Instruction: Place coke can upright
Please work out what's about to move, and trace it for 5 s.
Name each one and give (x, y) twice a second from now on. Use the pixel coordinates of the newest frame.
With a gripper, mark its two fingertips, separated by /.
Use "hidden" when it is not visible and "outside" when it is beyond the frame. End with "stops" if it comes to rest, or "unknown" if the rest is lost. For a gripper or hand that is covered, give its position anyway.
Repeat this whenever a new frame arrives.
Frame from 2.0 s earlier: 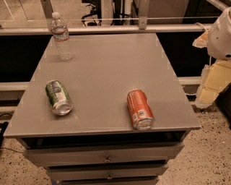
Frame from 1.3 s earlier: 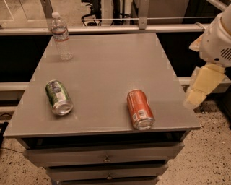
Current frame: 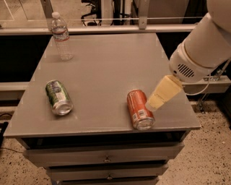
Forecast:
red coke can: (140, 109) (140, 109) (140, 109) (140, 109) (140, 109) (140, 109) (141, 107) (149, 99) (158, 82) (162, 64) (153, 50)
robot gripper: (149, 108)/(174, 59) (136, 102)/(167, 61) (120, 95)/(159, 66) (112, 95)/(156, 74) (111, 101)/(157, 86) (121, 100)/(150, 93) (127, 97)/(149, 93) (133, 89)/(155, 85) (141, 73)/(162, 68) (145, 55)/(164, 50) (138, 41)/(157, 37)

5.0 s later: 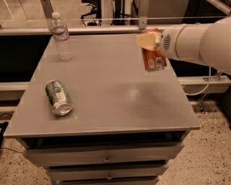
red coke can: (153, 50) (151, 42) (159, 37) (163, 49) (163, 52) (164, 59) (165, 67) (166, 69) stops
robot gripper: (138, 41)/(157, 37) (137, 32)/(155, 29) (148, 26)/(165, 24) (154, 38)/(169, 37) (154, 42)/(169, 40) (154, 50)/(169, 48) (155, 59)/(170, 56) (157, 62)/(172, 57) (158, 63)/(173, 58) (158, 65)/(175, 60) (164, 67)/(182, 58)

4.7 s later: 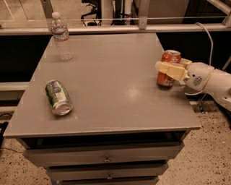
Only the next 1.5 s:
robot gripper: (157, 66)/(175, 60) (167, 67)/(185, 57) (176, 68)/(195, 54) (182, 69)/(201, 52)

